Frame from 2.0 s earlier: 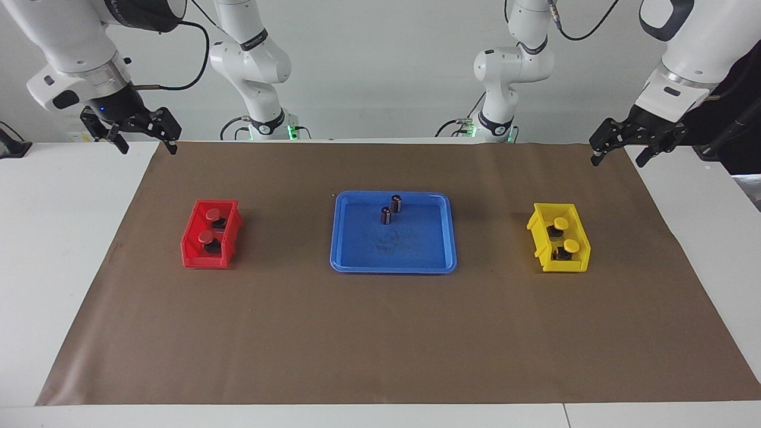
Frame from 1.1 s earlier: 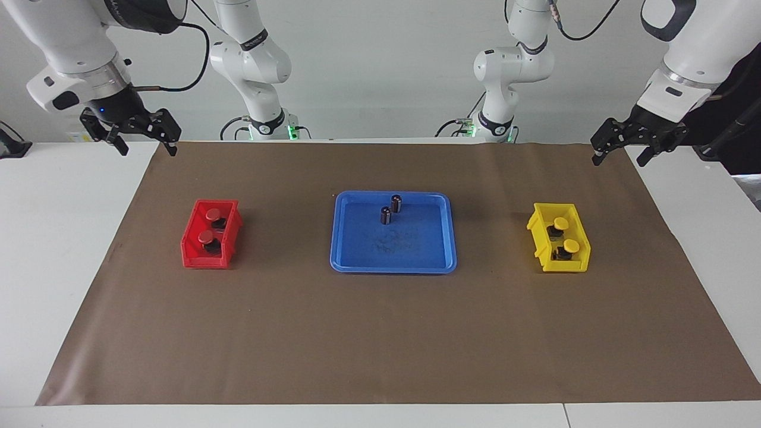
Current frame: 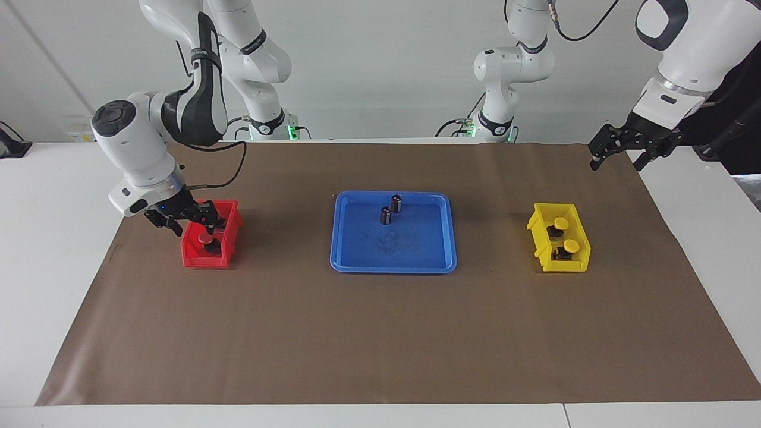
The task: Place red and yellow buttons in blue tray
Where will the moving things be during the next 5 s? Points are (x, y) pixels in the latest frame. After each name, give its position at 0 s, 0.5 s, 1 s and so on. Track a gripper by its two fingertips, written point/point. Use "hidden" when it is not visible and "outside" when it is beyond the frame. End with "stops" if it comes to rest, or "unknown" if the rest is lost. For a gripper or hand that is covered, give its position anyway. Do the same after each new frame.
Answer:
red push button: (209, 243) (209, 243) (209, 243) (209, 242) (208, 242) (210, 238) (244, 227) (347, 239) (388, 249) stops
robot's left gripper: (596, 168)/(637, 168) (596, 177)/(636, 178) (594, 198)/(626, 198) (585, 222)/(615, 222) (585, 228)/(614, 227) (582, 232)/(610, 231) (576, 241)/(604, 239) (566, 248)/(592, 246) (559, 250)/(582, 248) (562, 250)/(576, 249) (576, 233)/(590, 231)
robot's right gripper: (181, 234)/(210, 232) (188, 238)/(215, 237) (194, 238)/(219, 237) (193, 238)/(217, 237) (199, 237)/(214, 237) (192, 231)/(208, 231) (227, 216)/(245, 215) (361, 227)/(378, 229) (382, 243)/(397, 246) (379, 239)/(394, 242) (366, 233)/(397, 241)

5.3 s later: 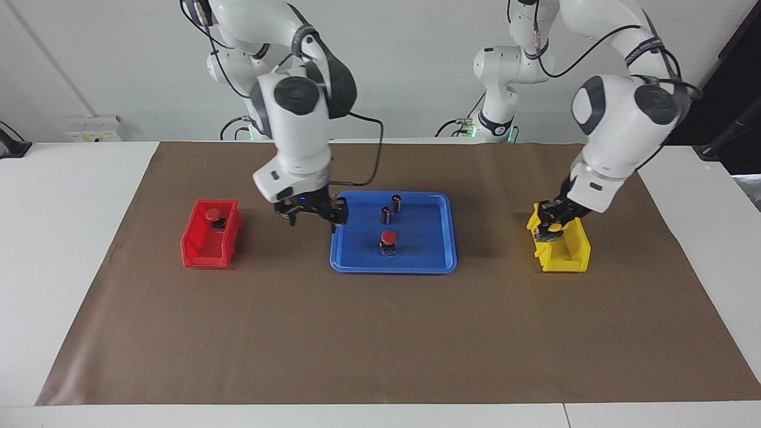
red push button: (216, 219) (216, 219) (216, 219) (216, 219) (216, 219) (211, 216) (259, 220) (327, 230) (353, 239) stops
yellow push button: (549, 231) (437, 228) (421, 241) (417, 242) stops
robot's left gripper: (553, 229)/(568, 227) (430, 227)/(444, 225) (416, 243)/(429, 240) (407, 245)/(424, 240) (419, 244)/(443, 236) (512, 240)/(546, 234) (565, 240)/(601, 238) (560, 238)/(586, 237) (563, 233)/(587, 232) (558, 231)/(580, 230) (553, 226)/(573, 224)
robot's right gripper: (303, 225)/(341, 232) (202, 202)/(234, 201) (195, 212)/(222, 209) (200, 218)/(224, 216) (200, 221)/(223, 219) (205, 221)/(219, 219) (212, 213)/(229, 211) (323, 233)/(338, 233) (345, 238)/(359, 239) (346, 241)/(362, 241) (266, 222)/(306, 227)

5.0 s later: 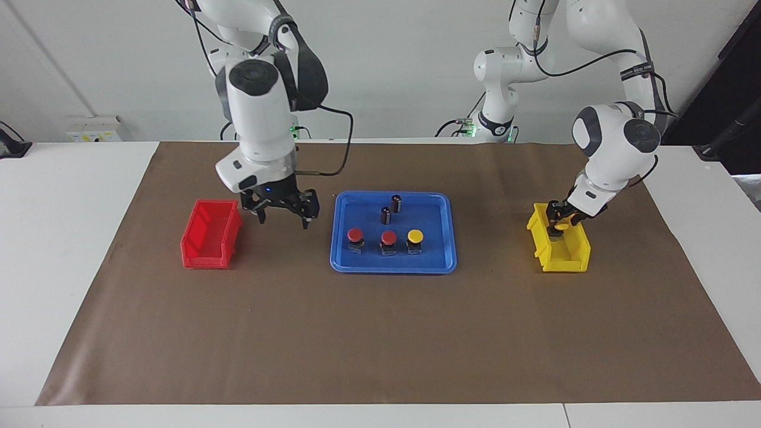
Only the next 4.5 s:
yellow push button: (558, 228) (563, 222) (530, 220) (466, 228) (437, 234) stops
robot's left gripper: (553, 225)/(573, 224) (559, 226)/(573, 225) (548, 209)/(564, 207) (444, 221)/(458, 219) (431, 231)/(445, 228) (433, 234)/(447, 232) (432, 236)/(452, 232) (457, 220)/(491, 214) (555, 183)/(594, 181) (615, 152)/(657, 154)
robot's right gripper: (257, 217)/(298, 222) (167, 169)/(210, 174) (126, 148)/(168, 152) (125, 154)/(167, 159) stops

